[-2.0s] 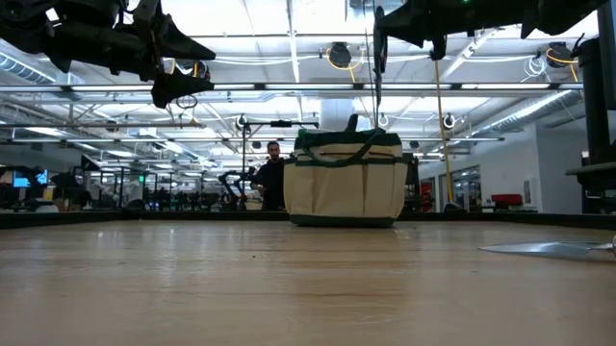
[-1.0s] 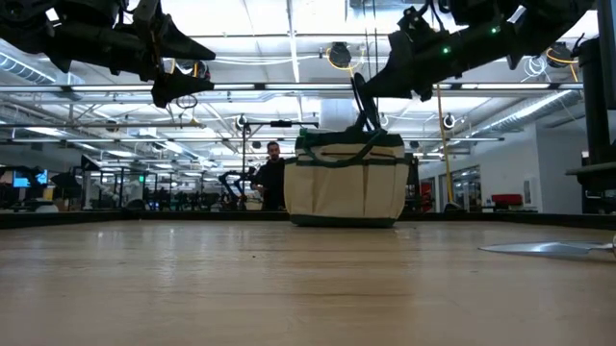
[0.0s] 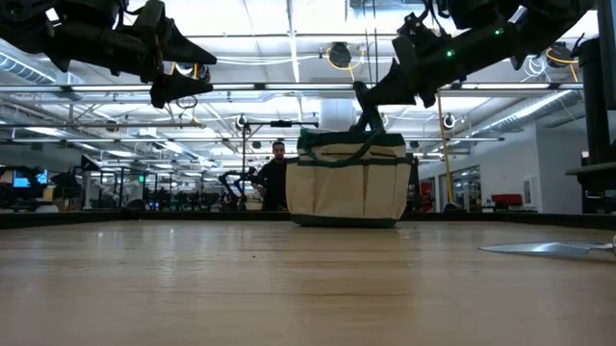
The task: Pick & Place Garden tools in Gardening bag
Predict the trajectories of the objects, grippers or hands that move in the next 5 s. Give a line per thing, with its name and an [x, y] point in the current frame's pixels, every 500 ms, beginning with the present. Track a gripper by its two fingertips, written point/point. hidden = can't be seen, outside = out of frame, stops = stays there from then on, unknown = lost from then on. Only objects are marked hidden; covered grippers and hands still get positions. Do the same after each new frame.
green-handled pruning shears: [372, 123] [371, 132] [371, 129] [371, 127] [371, 125] [369, 133] [368, 138] [365, 142] [368, 140] stops
robot's right gripper: [363, 101]/[364, 102] [361, 113]/[363, 114] [360, 109]/[365, 113] [357, 93]/[363, 98] [354, 96]/[358, 100] [352, 110]/[353, 111] [355, 123]/[356, 124] [348, 132]/[350, 133] [349, 131]/[351, 133] [345, 117]/[346, 119] [347, 123]/[349, 124]

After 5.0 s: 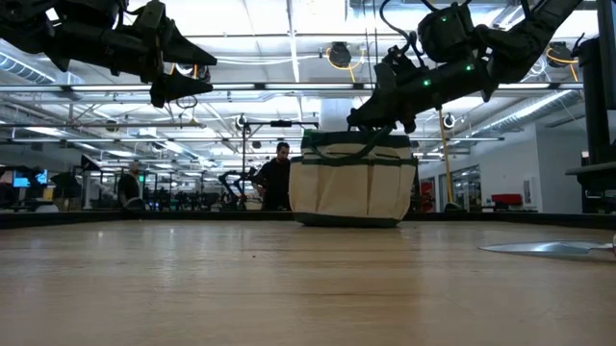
green-handled pruning shears: [370, 142] [370, 140] [367, 137] [364, 134] [362, 133] [361, 133] [359, 134] stops
robot's right gripper: [347, 123]/[349, 124] [345, 112]/[348, 116] [352, 82]/[357, 88] [344, 103]/[348, 110] [344, 90]/[350, 102] [347, 82]/[353, 94] [349, 98]/[349, 99] [341, 126]/[341, 127] [345, 108]/[345, 108] [370, 43]/[370, 43] [456, 3]/[455, 4]

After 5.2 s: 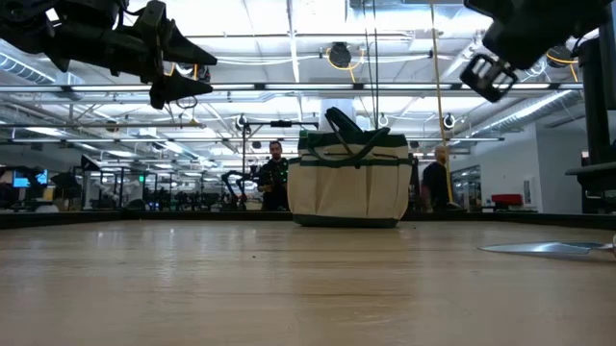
robot's right gripper: [500, 33]/[496, 38] [608, 57]/[570, 87] outside/[575, 131] outside/[584, 156] outside outside outside outside outside outside outside

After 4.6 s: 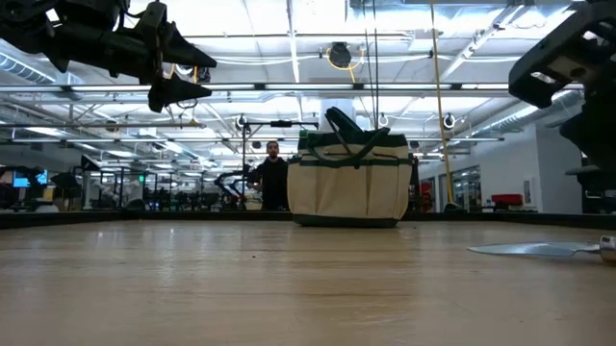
wooden-handled trowel: [591, 249] [614, 250] [538, 195] [462, 140] [417, 64] [378, 5] [369, 29] [367, 69] [366, 86] [365, 103] [366, 115]
robot's left gripper: [213, 92]/[217, 64] [213, 92]/[217, 64] [213, 92]/[217, 64] [213, 92]/[217, 64] [213, 92]/[217, 64] [214, 91]/[216, 65] [217, 77]/[216, 51] [219, 71]/[214, 43] stops
robot's right gripper: outside outside outside [466, 145]/[452, 141] [367, 4]/[365, 9] outside [356, 2]/[358, 6] [358, 55]/[359, 58] [351, 76]/[353, 78] [351, 91]/[353, 93] [352, 105]/[354, 106]

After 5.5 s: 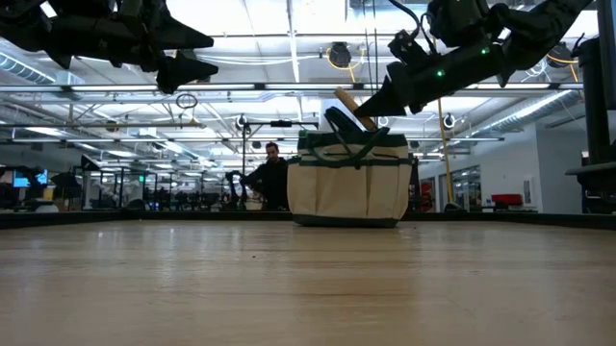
wooden-handled trowel: [368, 124] [372, 132] stops
robot's left gripper: [219, 69]/[213, 43] [219, 69]/[213, 43] [219, 69]/[213, 43] [219, 69]/[213, 43] [219, 69]/[213, 43] [219, 69]/[213, 43] [219, 58]/[207, 30] [218, 57]/[201, 27] [220, 35]/outside [191, 21]/outside [163, 40]/[135, 1]
robot's right gripper: [355, 114]/[357, 114] [360, 126]/[361, 126] [362, 132]/[364, 132] [360, 129]/[363, 129] [350, 99]/[357, 101] [363, 55]/[368, 62] [396, 46]/[396, 47] [433, 47]/[433, 47] [464, 53]/[464, 53] [476, 60]/[476, 60] [480, 71]/[480, 71]

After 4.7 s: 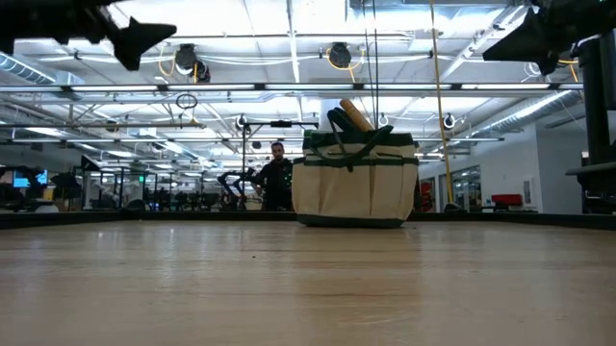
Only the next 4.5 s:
robot's left gripper: [179, 27]/outside [156, 45]/[125, 7] [152, 54]/[119, 21] [152, 52]/[118, 21] [148, 49]/[109, 17] [153, 68]/[120, 37] [150, 74]/[111, 41] stops
robot's right gripper: [483, 59]/[483, 59] [482, 80]/[482, 80] [485, 105]/[485, 105] [470, 124]/[470, 124] [471, 135]/[471, 135] [473, 140]/[473, 140] [471, 135]/[471, 135] [464, 98]/[464, 98] stops

